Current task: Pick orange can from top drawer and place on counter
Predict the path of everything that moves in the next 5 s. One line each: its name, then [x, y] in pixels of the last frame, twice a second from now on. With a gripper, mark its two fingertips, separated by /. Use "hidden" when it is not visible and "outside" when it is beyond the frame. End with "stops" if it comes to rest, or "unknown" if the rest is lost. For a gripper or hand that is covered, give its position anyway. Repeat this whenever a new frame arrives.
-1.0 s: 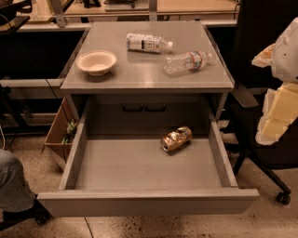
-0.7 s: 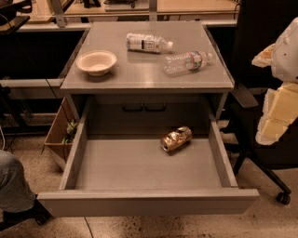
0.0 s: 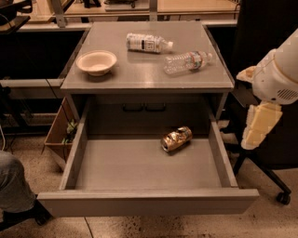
orange can: [176, 139] [176, 139] [176, 139] [176, 139] [176, 139] [175, 139] [176, 139] [182, 136] [195, 129] [207, 112] [212, 92]
robot gripper: [247, 146]/[237, 77] [221, 152]/[212, 91] [206, 156]/[197, 101] [197, 159]/[188, 108] [186, 162]/[179, 116] [178, 160]/[173, 123] [177, 153]/[174, 128] [183, 145]/[180, 127] [197, 139]/[194, 119] [208, 123]/[206, 102] [212, 103]/[210, 83]

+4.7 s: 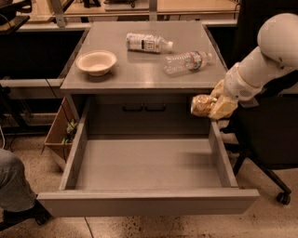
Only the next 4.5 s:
orange can: [211, 106] [212, 85] [208, 72] [203, 69] [199, 67] [196, 66] [194, 66] stops
clear water bottle with red label: [188, 62] [188, 62] [188, 62] [187, 62] [187, 60] [186, 59] [184, 56] [185, 59] stops
robot gripper: [212, 117]/[210, 97] [212, 96]/[210, 76] [208, 82]/[207, 63] [202, 80]/[201, 61] [197, 79]/[197, 59] [194, 78]/[194, 57] [192, 83]/[196, 46] [200, 90]/[202, 43] [213, 94]/[214, 43] [223, 95]/[223, 42]

